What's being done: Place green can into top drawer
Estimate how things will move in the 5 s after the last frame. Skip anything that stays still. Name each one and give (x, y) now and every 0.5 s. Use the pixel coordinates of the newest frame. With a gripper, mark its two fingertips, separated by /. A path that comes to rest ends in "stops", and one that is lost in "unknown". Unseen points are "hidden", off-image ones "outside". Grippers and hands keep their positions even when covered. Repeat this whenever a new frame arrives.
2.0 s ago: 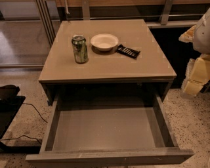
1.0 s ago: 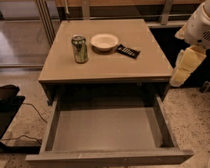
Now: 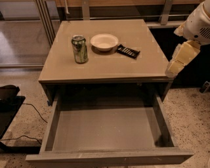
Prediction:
robot gripper with yellow fingers: (169, 75)/(175, 32) (157, 67)/(165, 24) (150, 62)/(159, 18) (144, 58)/(155, 14) (132, 57)/(142, 14) (118, 58)/(128, 18) (108, 58)/(119, 22) (105, 58)/(115, 22) (96, 56)/(106, 23) (87, 54)/(98, 23) (79, 54)/(89, 25)

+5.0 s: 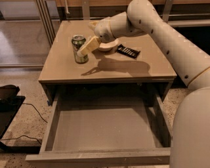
green can: (80, 49) (80, 49) (79, 50) (78, 51) (78, 51) (83, 53) (91, 55) (104, 68) (118, 83) (110, 102) (105, 110)
robot gripper with yellow fingers: (79, 54)/(89, 25) (76, 56)/(84, 27) (73, 53)/(79, 31) (72, 49)/(75, 34) (72, 49)/(75, 35) (77, 51)/(81, 36) (85, 53)/(90, 38) (99, 67)/(104, 49) (113, 82)/(119, 64) (104, 102)/(111, 85) (100, 109)/(107, 93)

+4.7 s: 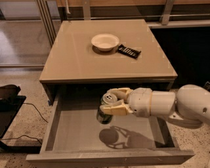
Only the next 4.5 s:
green can: (107, 109) (104, 110) (102, 112) (104, 114) (112, 117) (117, 117) (115, 114) (115, 113) (115, 112) (116, 111)
robot gripper with yellow fingers: (101, 108)/(108, 92) (99, 110)/(106, 94) (96, 111)/(104, 96) (99, 114)/(106, 99) (108, 116)/(114, 102) (112, 117)/(118, 102) (110, 115)/(117, 100) (108, 113)/(116, 99) (108, 117)/(120, 96) (107, 122)/(127, 91)

